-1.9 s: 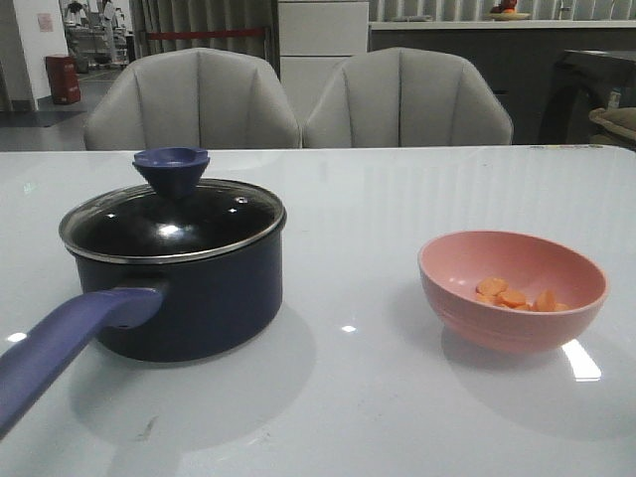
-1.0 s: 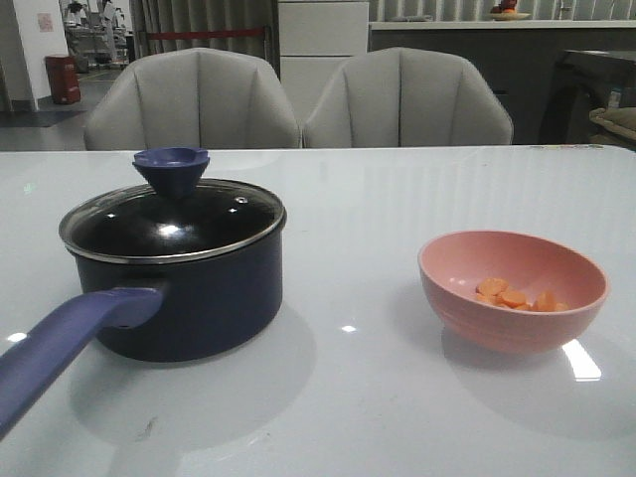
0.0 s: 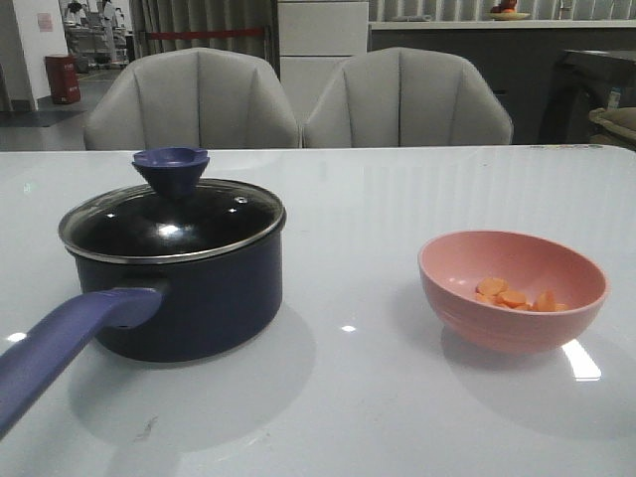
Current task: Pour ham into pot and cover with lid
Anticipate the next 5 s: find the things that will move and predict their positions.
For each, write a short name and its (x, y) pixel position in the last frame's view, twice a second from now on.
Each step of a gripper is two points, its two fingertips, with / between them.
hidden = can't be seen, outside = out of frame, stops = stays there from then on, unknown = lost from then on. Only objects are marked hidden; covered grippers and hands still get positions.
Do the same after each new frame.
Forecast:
glass lid with blue knob: (173, 212) (173, 212) (173, 212) (173, 212) (173, 212) (173, 212) (173, 212) (173, 212) (173, 211) (167, 203) (111, 168)
left gripper: outside outside outside outside (0, 84)/(89, 76) (80, 124)/(182, 116) (120, 175)/(224, 169) (133, 188)/(223, 182) (137, 187)/(222, 179) (132, 179)/(218, 172) (71, 142)/(158, 136)

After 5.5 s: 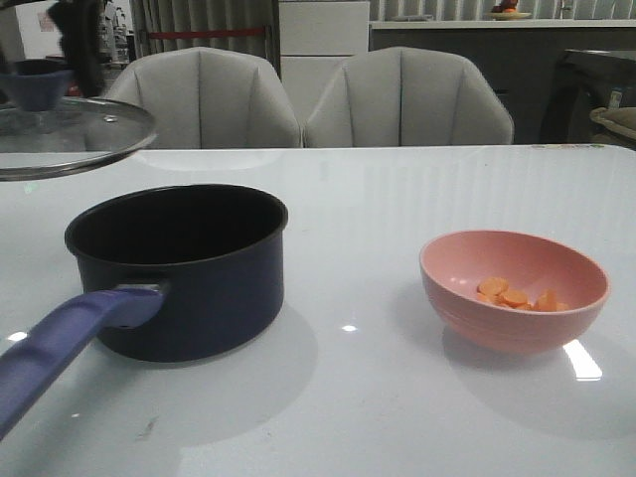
glass lid with blue knob: (50, 129) (22, 219) (12, 281) (13, 299) stops

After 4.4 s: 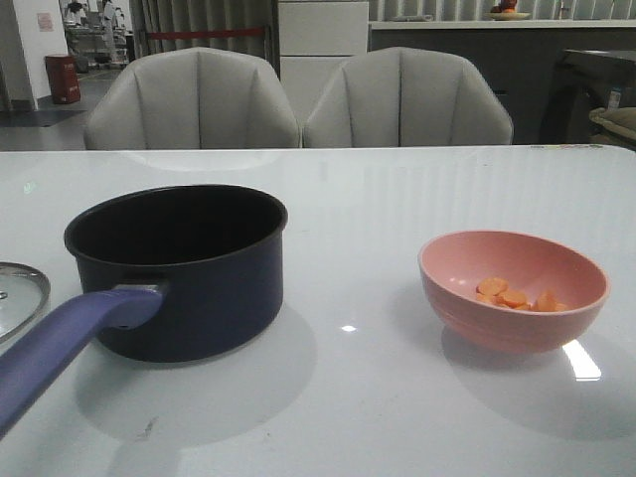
pink bowl: (514, 290) (514, 290) (514, 290) (508, 281) (485, 231) (350, 114) (206, 32) (162, 62) (186, 85) (273, 100) (348, 136)
orange ham slices: (518, 300) (518, 300) (518, 300) (511, 290) (487, 243) (357, 148) (220, 84) (185, 182) hidden hidden hidden
right gripper: outside outside (564, 262)/(628, 266) (560, 285)/(596, 289) (531, 234)/(560, 236) (384, 109)/(411, 113) (226, 35)/(250, 43) (182, 98)/(204, 108) (191, 93)/(213, 102) (301, 99)/(331, 103) (392, 136)/(429, 135)

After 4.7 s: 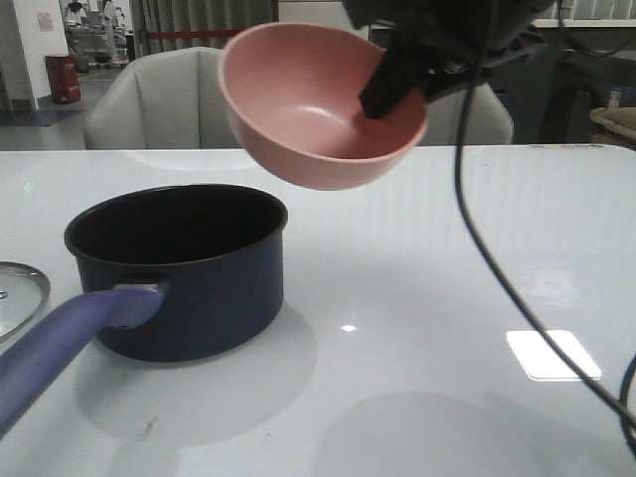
pink bowl: (323, 106) (371, 164) (419, 222) (466, 278) stops
right gripper: (370, 109)/(405, 109) (413, 161)/(451, 158) (456, 213)/(497, 208) (500, 259)/(543, 252) (564, 110)/(601, 106) (602, 22)/(634, 20) outside outside outside outside outside

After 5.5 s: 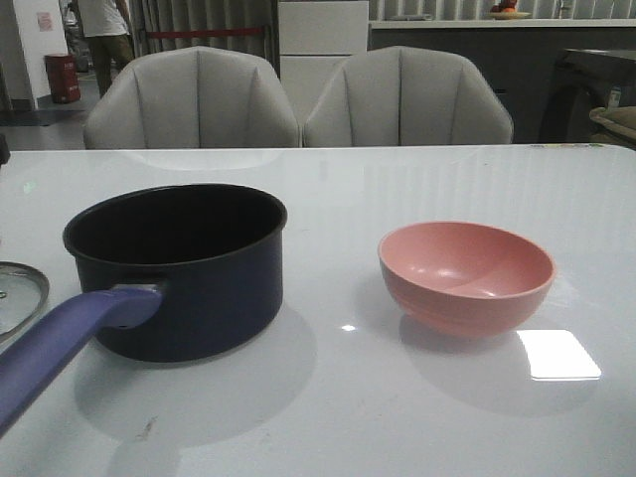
glass lid with blue knob: (12, 299) (12, 299) (11, 297) (10, 294) (9, 294) (8, 271) (30, 187) (97, 153) (157, 185) (170, 204) (166, 208)
left gripper: outside outside outside outside outside outside outside (44, 133)/(121, 133) (112, 164)/(186, 167) (128, 182)/(200, 188) (124, 186)/(196, 193)

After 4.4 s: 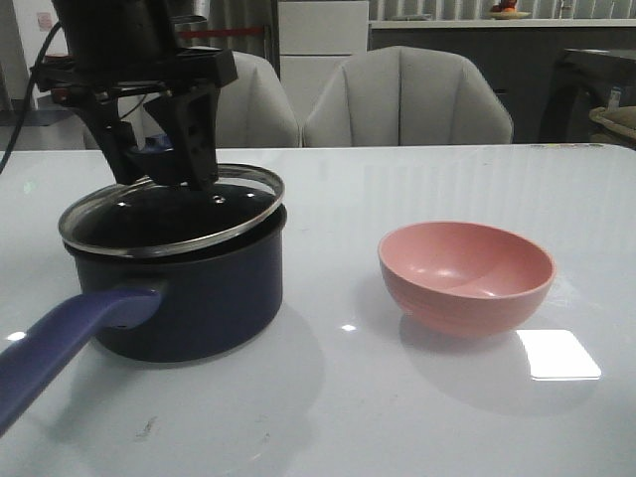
left gripper: (128, 182)/(201, 187) (125, 186)/(197, 192) (122, 189)/(193, 198) (99, 147)/(178, 154) (63, 71)/(154, 74) outside outside outside outside outside outside

